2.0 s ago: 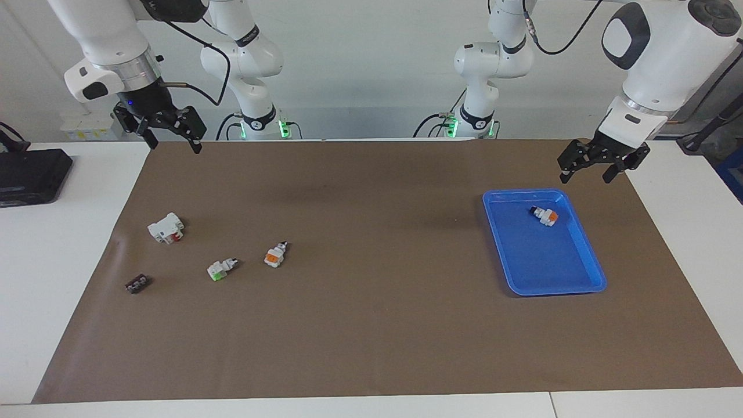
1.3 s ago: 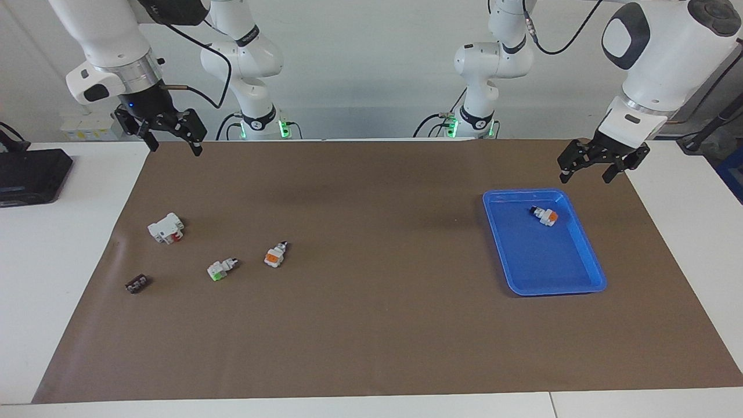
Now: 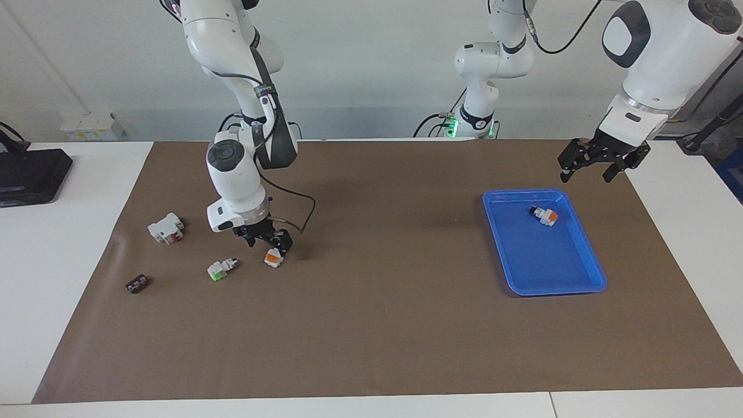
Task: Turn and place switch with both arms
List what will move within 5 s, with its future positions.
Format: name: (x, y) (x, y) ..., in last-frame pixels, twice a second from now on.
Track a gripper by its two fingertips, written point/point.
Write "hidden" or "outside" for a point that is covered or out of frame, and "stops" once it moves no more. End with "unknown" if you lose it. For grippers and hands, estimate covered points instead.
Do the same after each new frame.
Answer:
white rotary switch with black knob: (275, 255) (275, 255) (275, 256) (284, 253) (329, 228) (401, 190) (447, 169) (465, 161) stops
robot's left gripper: (566, 179)/(606, 179) (566, 179)/(606, 178) (566, 179)/(606, 178) (566, 179)/(606, 178) (566, 179)/(606, 178) (565, 177)/(605, 176) (560, 167)/(601, 168) (527, 155)/(560, 158) (517, 159)/(532, 148) (518, 168)/(513, 144) (508, 168)/(494, 140)
robot's right gripper: (254, 246)/(283, 255) (264, 252)/(291, 262) (267, 257)/(288, 266) (274, 258)/(285, 264) (315, 230)/(320, 241) (405, 190)/(406, 202) (458, 161)/(459, 173) (467, 160)/(469, 171) stops

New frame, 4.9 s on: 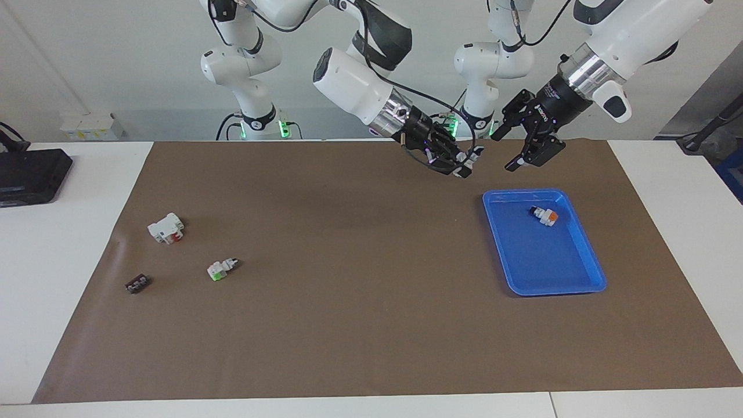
robot's left gripper: (508, 169)/(495, 140) (504, 162)/(489, 136) (485, 157)/(472, 134) (483, 155)/(471, 135) (484, 155)/(471, 135) (480, 157)/(468, 138) (479, 154)/(474, 148) (478, 154)/(476, 150) (478, 155)/(476, 152) stops

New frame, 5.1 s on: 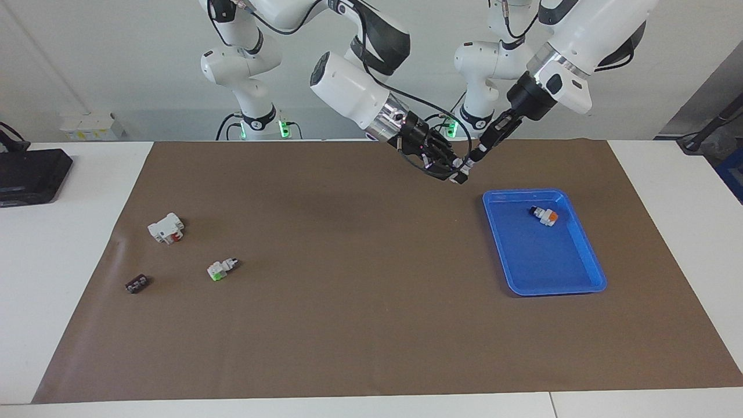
white rotary switch with black knob: (462, 167) (461, 167) (460, 167) (460, 165) (460, 165) (455, 157) (468, 159) (496, 172) (518, 188) (522, 209) (523, 216)
robot's left gripper: (474, 158)/(476, 157) (472, 156)/(475, 157) (470, 156)/(473, 158) (470, 154)/(473, 156) (469, 153)/(473, 155) (461, 148)/(465, 150) (459, 147)/(462, 149) (494, 163)/(497, 164) (529, 178)/(532, 178) (532, 201)/(535, 201) (531, 208)/(534, 208)
robot's right gripper: (463, 169)/(465, 180) (463, 169)/(464, 180) (462, 170)/(463, 181) (462, 167)/(464, 178) (462, 166)/(464, 177) (461, 163)/(464, 178) (453, 157)/(462, 175) (402, 157)/(417, 168) (311, 182)/(338, 187) (239, 198)/(276, 202) (202, 164)/(240, 171)

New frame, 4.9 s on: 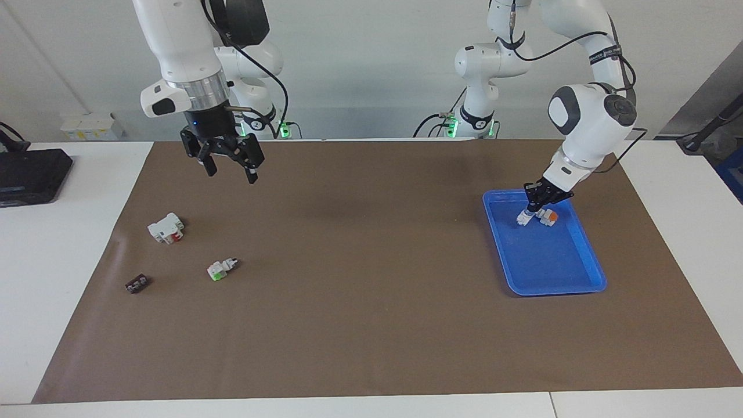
white rotary switch with black knob: (525, 217) (517, 214) (509, 211) stops
robot's left gripper: (532, 208)/(535, 208) (532, 209)/(545, 209) (542, 197)/(573, 198) (543, 169)/(577, 171) (558, 150)/(597, 150) (559, 144)/(598, 141) (553, 154)/(591, 151) stops
robot's right gripper: (215, 175)/(253, 182) (163, 146)/(203, 152) (159, 148)/(199, 152) (150, 151)/(192, 152) (157, 152)/(200, 153) stops

